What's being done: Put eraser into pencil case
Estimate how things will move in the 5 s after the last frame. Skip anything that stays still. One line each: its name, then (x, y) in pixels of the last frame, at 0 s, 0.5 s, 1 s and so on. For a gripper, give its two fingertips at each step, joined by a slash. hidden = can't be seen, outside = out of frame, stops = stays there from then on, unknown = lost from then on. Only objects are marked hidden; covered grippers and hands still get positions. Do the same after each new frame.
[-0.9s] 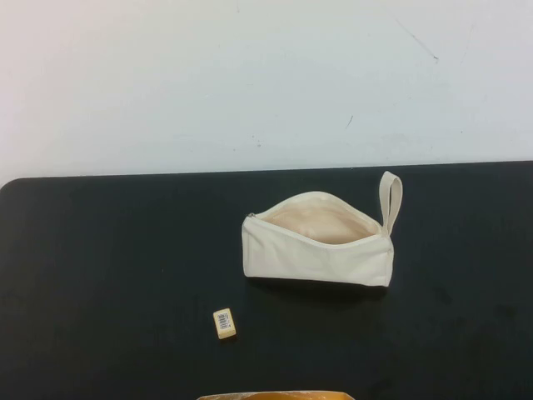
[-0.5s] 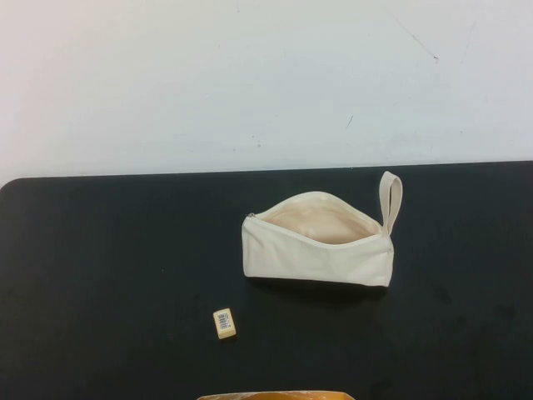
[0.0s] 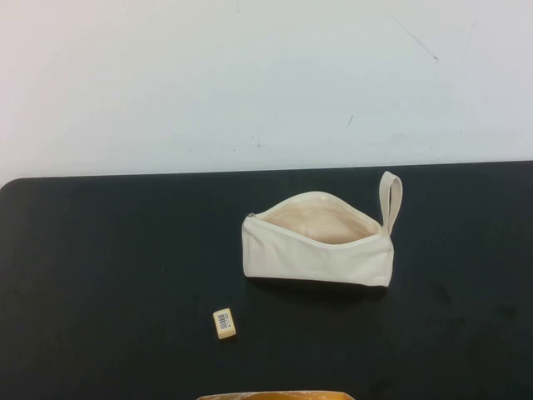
small yellow eraser with barcode: (224, 323) (224, 323) (224, 323) (224, 323) (224, 323) (224, 323) (224, 323) (223, 323) hidden (306, 177) hidden
black robot gripper: outside outside outside (45, 332)/(51, 296) (198, 324)/(169, 313) (238, 329)/(203, 319) (232, 322)/(198, 313) (234, 326)/(213, 323) (232, 294)/(213, 290) (300, 200)/(283, 193) (308, 192)/(279, 181)

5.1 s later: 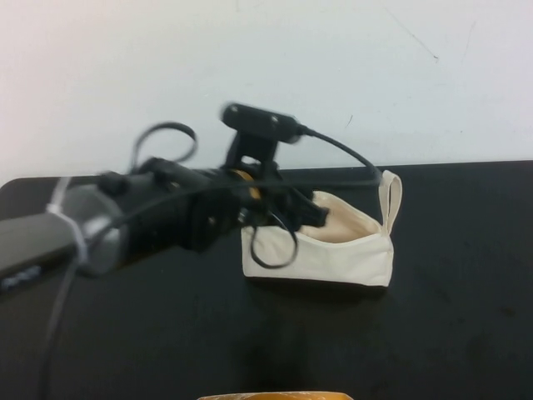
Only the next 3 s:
black robot gripper: (307, 195)/(275, 183) (203, 155)/(148, 130) (102, 254)/(29, 233) outside outside outside outside

